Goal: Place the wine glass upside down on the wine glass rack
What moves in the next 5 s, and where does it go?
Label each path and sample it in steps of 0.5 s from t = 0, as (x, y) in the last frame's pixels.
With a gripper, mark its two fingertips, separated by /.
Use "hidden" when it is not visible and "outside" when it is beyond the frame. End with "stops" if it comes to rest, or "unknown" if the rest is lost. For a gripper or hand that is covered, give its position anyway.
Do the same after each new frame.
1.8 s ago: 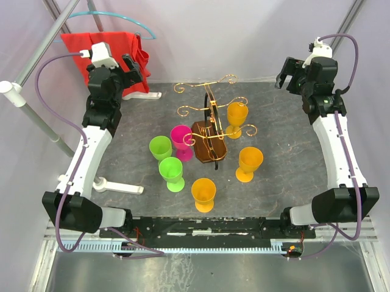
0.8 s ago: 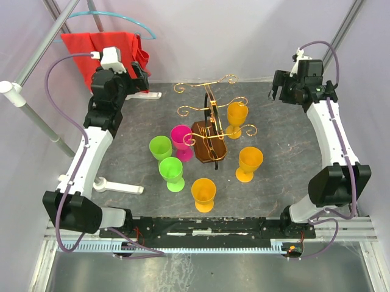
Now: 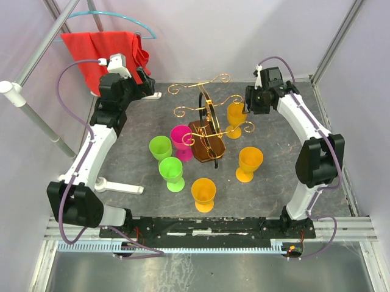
orange wine glass: (236, 119) (252, 92) (268, 65) (217, 50) (189, 54) (183, 60) (182, 60) (182, 59) (183, 60) (183, 61) (183, 63)
robot's left gripper: (134, 85)/(153, 81) (137, 81)/(155, 76) (153, 64)/(163, 49) (177, 53)/(176, 33) (183, 58)/(180, 40) (180, 55)/(178, 43) (180, 56)/(178, 43) (179, 54)/(178, 44) (182, 52)/(180, 42) (181, 53)/(179, 45) (179, 51)/(178, 48)
robot's right gripper: (244, 112)/(254, 113) (259, 105)/(259, 105) (280, 63)/(280, 63) (230, 34)/(230, 34) (200, 54)/(200, 54) (197, 55)/(197, 55) (196, 56)/(196, 56) (196, 56)/(196, 56) (197, 56)/(197, 56) (195, 58)/(195, 58) (195, 61)/(197, 59)

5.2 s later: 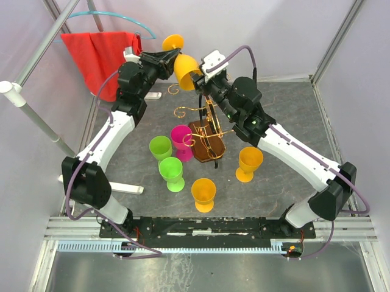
orange wine glass: (184, 65) (162, 58) (148, 79) (142, 102) (153, 108) (168, 111) (176, 110) (179, 104) (178, 97) (173, 99) (174, 103)
robot's left gripper: (179, 51)/(178, 49) (152, 42)/(153, 41) (141, 61)/(143, 61) (136, 87)/(138, 87) (152, 93)/(154, 94) (169, 98)/(171, 99) (177, 98)/(179, 99) (181, 92)/(183, 93) (176, 86)/(178, 86) (169, 89)/(171, 90) (176, 92)/(177, 93)
robot's right gripper: (189, 69)/(202, 59) (204, 82)/(226, 67) (230, 75)/(254, 64) (234, 76)/(258, 66) (234, 83)/(257, 72) (235, 84)/(257, 73) (236, 84)/(259, 72) (236, 84)/(258, 73) stops

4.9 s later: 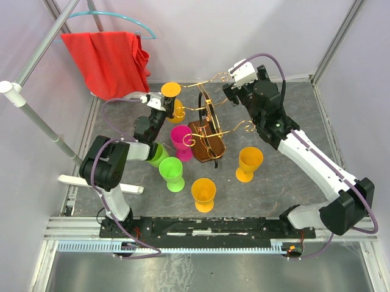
lime green wine glass: (159, 156) (163, 154) (163, 154) (163, 154) (162, 154) (162, 154) (162, 154) (162, 154) (162, 151) (150, 132) (137, 90)
robot's left gripper: (173, 93)/(175, 94) (176, 90)/(180, 92) (164, 92)/(176, 96) (155, 101)/(170, 105) (140, 84)/(159, 87) (137, 70)/(158, 72) (134, 119)/(154, 119) (139, 149)/(158, 149) (150, 154)/(157, 154) (144, 143)/(144, 143) (116, 87)/(116, 87)
robot's right gripper: (234, 86)/(256, 74) (234, 86)/(256, 74) (235, 79)/(258, 69) (248, 77)/(273, 71) (266, 101)/(290, 99) (268, 113)/(292, 112) (261, 72)/(286, 72) (258, 76)/(283, 75) (261, 77)/(285, 76) (260, 78)/(285, 77) (249, 74)/(272, 73)

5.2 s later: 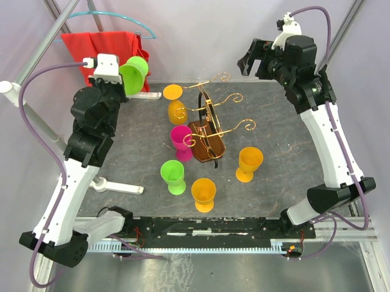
lime green wine glass: (133, 75) (166, 53) (182, 50) (191, 51) (190, 51) (191, 51) (190, 53) (192, 55) (192, 54) (220, 49) (256, 76)
robot's left gripper: (118, 73)/(118, 73) (158, 54)/(158, 54) (171, 52)/(171, 52) (174, 54)/(174, 54) (176, 55)/(176, 55) (177, 55)/(177, 55) (175, 58)/(175, 58) (177, 59)/(177, 59) (175, 59)/(191, 65) (165, 77)/(186, 85) (161, 79)/(183, 87)
robot's right gripper: (240, 62)/(262, 64) (217, 39)/(224, 51) (211, 30)/(211, 45) (203, 30)/(202, 44) (196, 35)/(195, 45) (194, 38)/(194, 45) (194, 40)/(194, 42) (194, 39)/(194, 42) (193, 41)/(193, 42) (223, 30)/(224, 30) (261, 61)/(262, 61)

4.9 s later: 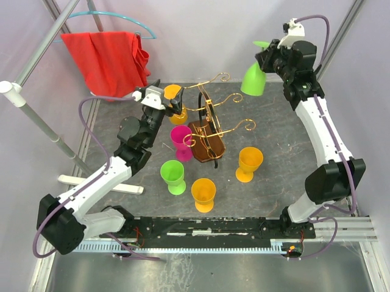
lime green wine glass: (256, 72) (258, 94) (245, 91) (236, 92) (233, 94) (230, 96) (225, 97) (221, 96) (220, 93) (222, 90) (227, 93)
robot's right gripper: (258, 55)/(259, 55) (257, 81)/(259, 80) (242, 79)/(243, 78) (233, 81)/(234, 81) (230, 84)/(230, 83) (228, 88)/(229, 87) (222, 87)/(222, 86) (218, 89)/(219, 88) (216, 85)/(217, 84) (220, 81)/(221, 81) (225, 84)/(226, 84)

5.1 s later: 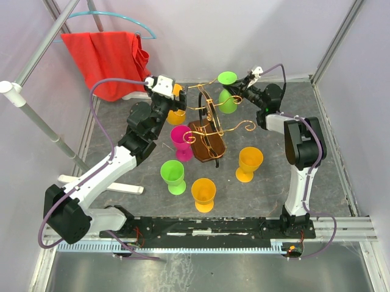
pink wine glass: (182, 142) (182, 142) (181, 142) (180, 142) (180, 142) (180, 142) (180, 142) (181, 142) (180, 143) (171, 139) (127, 97)
robot's left gripper: (165, 78)/(187, 85) (165, 78)/(187, 85) (165, 78)/(187, 85) (165, 78)/(187, 85) (165, 79)/(188, 86) (156, 76)/(180, 81) (136, 120)/(159, 118) (154, 138)/(176, 137) (161, 139)/(172, 138) (162, 138)/(162, 138) (110, 103)/(110, 103)
robot's right gripper: (225, 85)/(226, 84) (222, 88)/(223, 87) (219, 94)/(224, 89) (227, 94)/(234, 88) (251, 88)/(262, 84) (271, 90)/(286, 90) (274, 79)/(290, 81) (277, 83)/(293, 85) (278, 85)/(295, 87) (279, 84)/(295, 86) (273, 70)/(288, 71)

